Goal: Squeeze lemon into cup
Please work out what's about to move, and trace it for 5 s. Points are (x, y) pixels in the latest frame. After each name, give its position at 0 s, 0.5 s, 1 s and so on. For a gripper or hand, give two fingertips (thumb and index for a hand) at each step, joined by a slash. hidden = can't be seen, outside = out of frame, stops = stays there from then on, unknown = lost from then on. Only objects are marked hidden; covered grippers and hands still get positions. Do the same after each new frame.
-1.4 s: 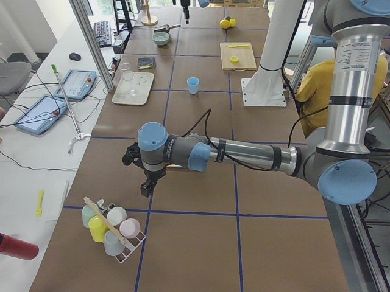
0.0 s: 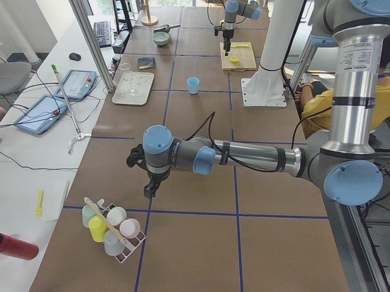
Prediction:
yellow lemon slice: (234, 58) (234, 58) (234, 58) (234, 58) (234, 58) (234, 58) (234, 58) (233, 57) (227, 55) (219, 56) (204, 65)
robot's right gripper: (225, 58)/(224, 52) (231, 61)/(229, 55) (233, 63)/(231, 56) (234, 63)/(232, 57) (235, 65)/(233, 59) (233, 65)/(232, 60) (232, 63)/(231, 60) (231, 61)/(231, 58) (229, 58)/(228, 55) (217, 60)/(217, 57) (199, 69)/(200, 65)

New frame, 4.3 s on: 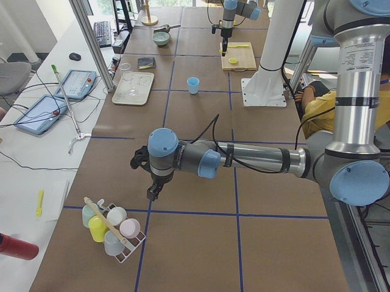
yellow lemon slice: (224, 54) (209, 62) (194, 71) (193, 76) (193, 79) hidden hidden hidden hidden hidden hidden
steel muddler with black tip: hidden hidden hidden hidden hidden hidden hidden (182, 165) (182, 165) (181, 162) (180, 153)
robot's left gripper: (156, 197)/(168, 179) (155, 197)/(168, 179) (155, 196)/(168, 178) (154, 195)/(167, 177) (154, 194)/(167, 177) (154, 194)/(167, 176) (156, 186)/(167, 169) (164, 169)/(171, 153) (170, 171)/(175, 156) (172, 170)/(175, 161) (171, 158)/(173, 154)
robot's right gripper: (222, 58)/(222, 56) (204, 65)/(205, 62) (192, 76)/(194, 73) (190, 80)/(192, 76) (192, 82)/(194, 77) (193, 83)/(195, 76) (193, 72)/(196, 66) (191, 52)/(192, 46) (190, 48)/(191, 43) stops

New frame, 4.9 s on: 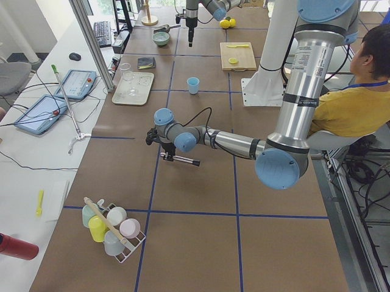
steel muddler with black tip: (180, 159) (180, 128) (180, 98) (182, 72) (184, 46) (186, 51) (188, 59) (190, 66) (190, 71) (190, 72) (191, 65)
hand on the right: outside outside outside outside outside outside outside outside outside (332, 72)/(335, 65) (349, 69)/(351, 58)
robot's left gripper: (171, 160)/(173, 156) (169, 138)/(171, 134) (173, 92)/(176, 89) (180, 55)/(183, 53) (178, 39)/(182, 37) (180, 49)/(183, 47) (181, 57)/(185, 55) (185, 61)/(188, 59) (186, 68)/(189, 66) (186, 71)/(189, 68) (187, 65)/(190, 63)
robot's right gripper: (190, 48)/(191, 42) (190, 48)/(191, 42) (189, 45)/(190, 39) (185, 39)/(186, 33) (181, 34)/(183, 28) stops

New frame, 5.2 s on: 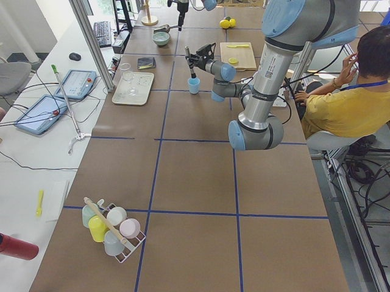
steel muddler with black tip: (191, 63) (177, 68) (162, 74) (163, 98) (170, 132) (175, 155) (178, 161) (182, 160) (186, 158) (189, 158) (190, 159)
hand on the right: (356, 68)/(357, 55) (355, 68)/(357, 55) (355, 68)/(356, 55) (355, 69)/(357, 57) (356, 71)/(358, 60) (356, 73)/(358, 62) (356, 74)/(359, 63) outside outside outside outside
robot's left gripper: (186, 58)/(189, 55) (175, 43)/(179, 41) (154, 61)/(157, 59) (153, 103)/(156, 99) (160, 140)/(161, 136) (168, 160)/(168, 156) (169, 164)/(170, 160) (170, 164)/(171, 160) (176, 161)/(176, 157) (182, 161)/(183, 157) (184, 162)/(184, 158)

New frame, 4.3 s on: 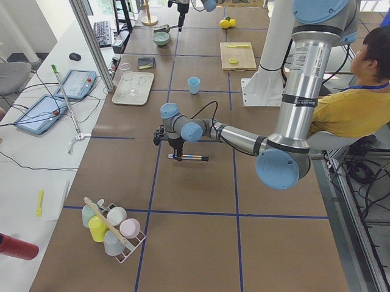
robot's left gripper: (180, 161)/(181, 157) (183, 162)/(184, 158) (183, 163)/(185, 154) (176, 151)/(181, 137) (162, 151)/(170, 136) (145, 176)/(157, 160) (149, 189)/(156, 169) (154, 198)/(160, 177) (149, 196)/(156, 176) (150, 197)/(157, 176) (151, 201)/(158, 181)
robot's right gripper: (180, 33)/(182, 27) (180, 33)/(182, 27) (180, 33)/(182, 27) (182, 31)/(183, 25) (184, 23)/(185, 17) (181, 14)/(182, 9) (181, 13)/(181, 9) (181, 13)/(181, 9) (181, 15)/(181, 11) stops

